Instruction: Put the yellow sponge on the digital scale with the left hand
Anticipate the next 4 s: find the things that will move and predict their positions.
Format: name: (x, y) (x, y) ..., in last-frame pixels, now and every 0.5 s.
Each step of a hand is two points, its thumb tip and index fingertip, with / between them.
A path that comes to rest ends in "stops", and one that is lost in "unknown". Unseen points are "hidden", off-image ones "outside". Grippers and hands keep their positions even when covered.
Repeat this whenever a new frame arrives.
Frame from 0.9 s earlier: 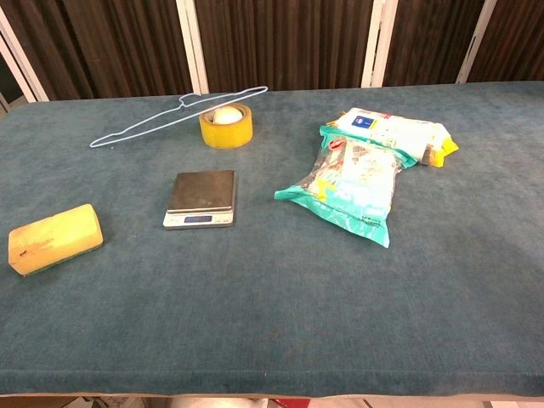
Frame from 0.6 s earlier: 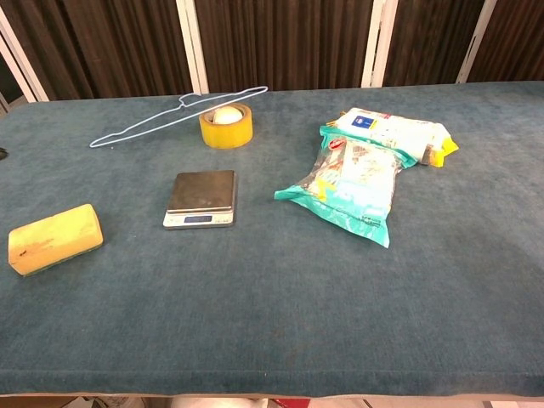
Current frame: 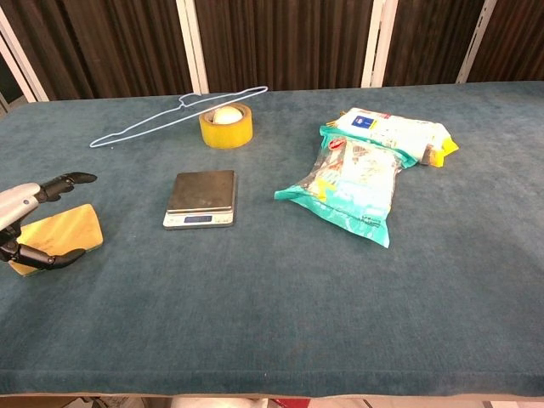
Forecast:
yellow sponge: (55, 240) (46, 249) (99, 172) (157, 177) (195, 181) (203, 176) (200, 182) stops
five-fingered robot hand: (84, 251)/(96, 178) (73, 242)/(80, 210) (127, 163)/(128, 135) (182, 171)/(182, 143) (218, 178)/(218, 142) (225, 181)/(224, 124) (223, 191)/(223, 127) (187, 181)/(196, 96) outside

